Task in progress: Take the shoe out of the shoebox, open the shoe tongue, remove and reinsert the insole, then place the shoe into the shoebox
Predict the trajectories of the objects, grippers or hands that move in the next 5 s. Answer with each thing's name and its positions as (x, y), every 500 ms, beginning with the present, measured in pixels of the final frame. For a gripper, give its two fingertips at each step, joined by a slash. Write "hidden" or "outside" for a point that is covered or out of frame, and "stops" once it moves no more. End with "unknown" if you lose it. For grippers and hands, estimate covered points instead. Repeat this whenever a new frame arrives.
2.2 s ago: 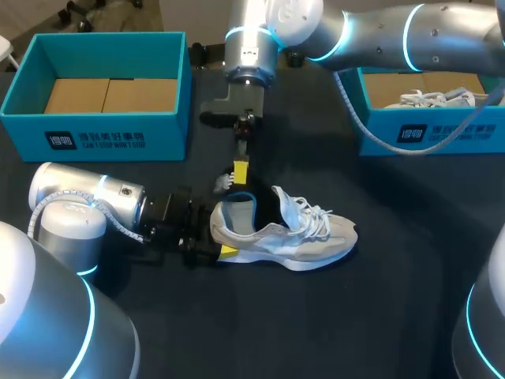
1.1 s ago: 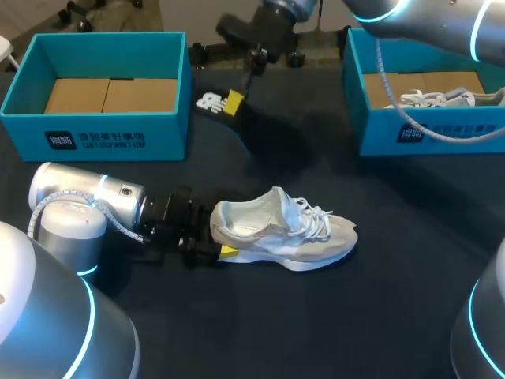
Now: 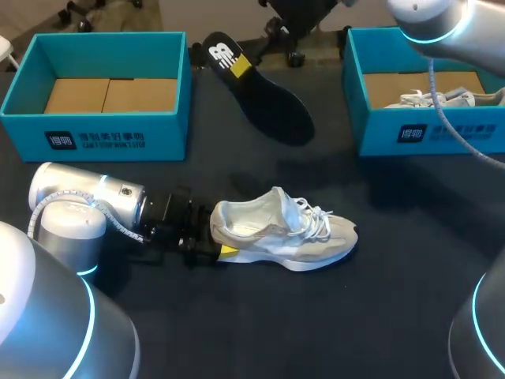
black and blue insole: (260, 92) (257, 81) (262, 63) (266, 58) (268, 61) (280, 61) (295, 61) (300, 80) (303, 88) (306, 96) (311, 109)
robot's right gripper: (235, 74)/(235, 74) (232, 59)/(233, 59) (245, 27)/(245, 28) (255, 12)/(255, 13) (258, 15)/(258, 16) (270, 11)/(270, 12) (282, 9)/(282, 10) (284, 29)/(285, 30) (290, 38)/(290, 39) (291, 48)/(291, 48) (300, 66)/(300, 67)

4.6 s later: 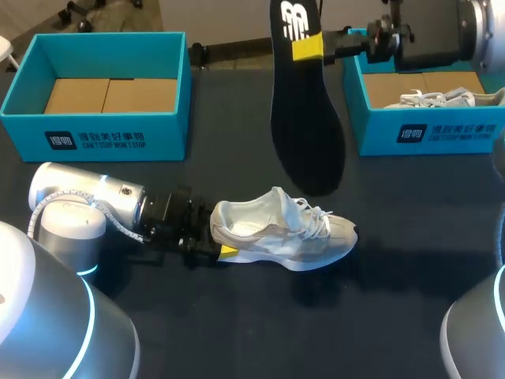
black and blue insole: (306, 97) (312, 111) (311, 123) (308, 132) stops
robot's left gripper: (241, 222)/(238, 250) (241, 222)/(238, 250) (241, 222)/(238, 250) (241, 222)/(238, 250) (241, 222)/(238, 250) (238, 220)/(234, 251) (226, 216)/(220, 247) (224, 213)/(218, 244) (220, 208)/(216, 239) (220, 207)/(214, 240) (220, 199)/(211, 232)
robot's right gripper: (293, 54)/(294, 55) (300, 70)/(300, 71) (299, 87)/(299, 87) (295, 88)/(295, 89) stops

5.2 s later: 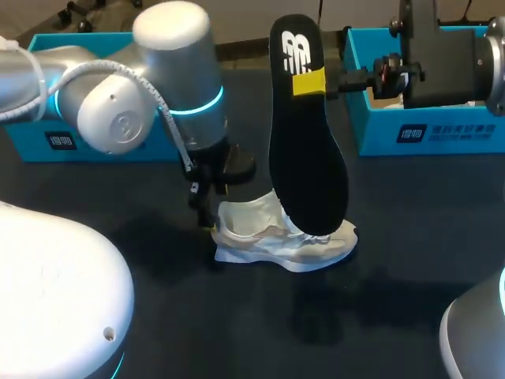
white and beige sneaker: (282, 233) (282, 233) (282, 233) (282, 233) (282, 233) (282, 233) (282, 232) (281, 231) (276, 224) (271, 214) (267, 208)
robot's left gripper: (221, 194)/(212, 228) (225, 194)/(216, 228) (225, 193)/(217, 227) (240, 178)/(232, 212) (266, 183)/(259, 215) (275, 195)/(268, 222) (275, 209)/(271, 224) (274, 218)/(274, 219) (272, 212)/(271, 213) (273, 204)/(271, 204) (275, 195)/(274, 195)

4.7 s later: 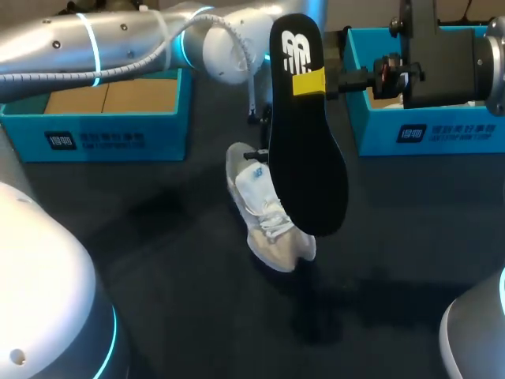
white and beige sneaker: (270, 209) (266, 208) (261, 206) (266, 215) (262, 225) (258, 233) stops
black and blue insole: (308, 132) (308, 132) (308, 132) (308, 132) (308, 132) (308, 132) (308, 132) (309, 129) (312, 121) (335, 121) (345, 120)
robot's left gripper: (276, 198)/(274, 198) (274, 195)/(272, 196) (271, 198)/(269, 197) (278, 205)/(276, 205) (272, 218)/(270, 218) (270, 228)/(268, 228) (291, 222)/(267, 219) (307, 181)/(265, 184) (306, 142)/(263, 154) (296, 119)/(255, 136) (295, 119)/(254, 138)
robot's right gripper: (293, 87)/(293, 88) (293, 87)/(293, 88) (293, 87)/(293, 88) (293, 87)/(293, 88) (293, 87)/(293, 88) (293, 87)/(293, 88) (293, 87)/(293, 88) (293, 87)/(293, 88) (306, 72)/(306, 73) (334, 73)/(334, 74) (347, 65)/(347, 66)

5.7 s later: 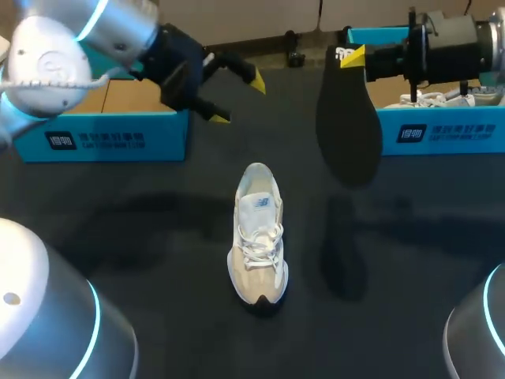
black and blue insole: (348, 117) (328, 115) (302, 112) (284, 111) (275, 110) (272, 105) (266, 99) (262, 96) (260, 96) (261, 92) (264, 88)
robot's left gripper: (261, 89)/(230, 116) (256, 73)/(235, 104) (267, 73)/(254, 108) (281, 66)/(275, 104) (283, 75)/(282, 97) (283, 88)/(282, 91) (275, 82)/(275, 85) (270, 81)/(270, 84) (269, 81)/(269, 84) (271, 78)/(271, 82) (270, 86)/(270, 89)
robot's right gripper: (341, 66)/(341, 68) (329, 71)/(329, 72) (305, 71)/(305, 72) (281, 67)/(281, 68) (278, 70)/(278, 71) (275, 69)/(275, 74) (286, 57)/(290, 94) (317, 65)/(322, 103) (351, 64)/(350, 103) (354, 67)/(354, 105) (355, 67)/(354, 105)

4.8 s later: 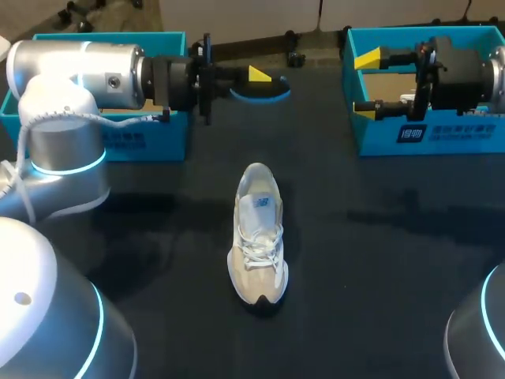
black and blue insole: (261, 86) (267, 85) (269, 79) (269, 81) (270, 92) (270, 105) (272, 114) stops
robot's left gripper: (270, 81)/(270, 85) (275, 85)/(275, 89) (276, 83)/(276, 86) (277, 87)/(277, 88) (277, 97)/(277, 97) (277, 103)/(277, 101) (278, 106)/(278, 104) stops
robot's right gripper: (355, 67)/(354, 105) (355, 67)/(354, 105) (355, 67)/(354, 105) (355, 67)/(354, 105) (355, 67)/(354, 105) (350, 62)/(355, 100) (336, 54)/(355, 90) (314, 48)/(346, 80) (285, 53)/(329, 77) (260, 54)/(310, 69) (255, 67)/(307, 74)

